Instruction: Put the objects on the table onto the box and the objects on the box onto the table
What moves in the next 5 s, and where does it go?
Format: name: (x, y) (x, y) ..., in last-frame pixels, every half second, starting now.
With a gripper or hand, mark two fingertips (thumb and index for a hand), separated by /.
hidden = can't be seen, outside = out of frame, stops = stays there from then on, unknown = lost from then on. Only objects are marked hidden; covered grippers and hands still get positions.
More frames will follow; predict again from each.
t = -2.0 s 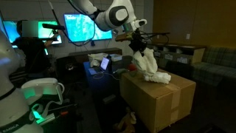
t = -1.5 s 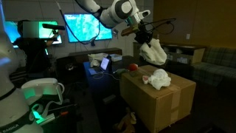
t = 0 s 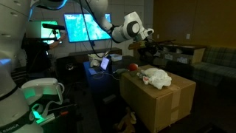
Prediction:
human hand on the left: (64, 34)/(66, 34) (63, 34)/(66, 34) (63, 36)/(65, 36) (62, 37)/(65, 37) (63, 38)/(66, 38) (64, 39)/(67, 40) (66, 41)/(68, 42) stops
gripper: (155, 58)/(147, 59) (149, 54)/(140, 55) (140, 54)/(131, 55) (133, 56)/(125, 57) (128, 59)/(120, 59) (127, 61)/(120, 60) (130, 64)/(123, 63) (132, 65)/(125, 64) (133, 66)/(126, 65) (135, 68)/(128, 67) (135, 68)/(132, 68)

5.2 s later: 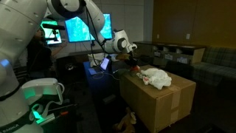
red plush radish with green leaves: (129, 71) (129, 69) (125, 67) (117, 72) (111, 81) (111, 88) (112, 95) (114, 101) (117, 103) stops
human hand on the left: (65, 41)/(67, 42) (59, 37)/(62, 37) (54, 35)/(56, 35) (50, 38)/(52, 39) (49, 43)/(51, 44) (51, 47)/(54, 48) (53, 50)/(56, 51) (53, 52)/(56, 52) (52, 51)/(55, 52) (51, 51)/(54, 52) (52, 53)/(55, 54)
human hand on the right: outside (57, 68)/(56, 71) (57, 68)/(56, 71) (55, 68)/(54, 71) (51, 69)/(50, 72) (51, 69)/(49, 71) stops
gripper: (134, 68)/(133, 68) (134, 67)/(133, 66) (128, 61)/(127, 61) (120, 65)/(119, 65) (113, 76)/(112, 76) (115, 86)/(114, 86) (116, 93)/(115, 93) (117, 94)/(115, 93) (119, 94)/(114, 92) (116, 93)/(111, 90) (107, 90)/(102, 87)

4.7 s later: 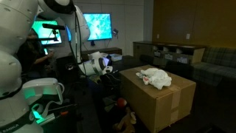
human hand on the left: (51, 52)/(54, 52) (53, 54)/(56, 55) (54, 55)/(56, 56) (55, 56)/(57, 57) (55, 57)/(57, 58) (55, 58)/(58, 58) (55, 58)/(58, 59) (55, 58)/(58, 59) (55, 58)/(58, 59) (55, 57)/(58, 58) (52, 53)/(55, 53)
gripper: (112, 91)/(107, 88) (105, 90)/(100, 87) (103, 93)/(98, 90) (102, 96)/(98, 92) (104, 96)/(100, 92) (105, 100)/(101, 95) (106, 102)/(102, 97) (106, 102)/(102, 98) (106, 101)/(101, 97) stops

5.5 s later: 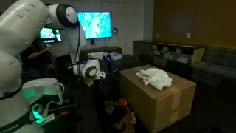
dark grey rectangular block: (105, 90) (106, 83) (111, 76) (115, 71) (120, 71) (124, 71) (126, 70) (128, 69) stops
human hand on the left: (49, 47)/(52, 47) (52, 44)/(54, 44) (55, 42)/(58, 43) (59, 41)/(62, 41) (62, 42)/(65, 42) (64, 42)/(67, 42) (63, 41)/(66, 42) (58, 37)/(60, 38) (49, 32)/(51, 33) (42, 32)/(45, 32) (38, 36)/(41, 36)
gripper: (100, 94)/(97, 92) (97, 87)/(94, 84) (104, 78)/(100, 76) (117, 72)/(112, 71) (123, 71)/(118, 70) (126, 71)/(121, 70) (129, 70)/(122, 69) (132, 68)/(123, 68) (131, 65)/(122, 65) (124, 62)/(115, 62) (113, 59)/(107, 59)

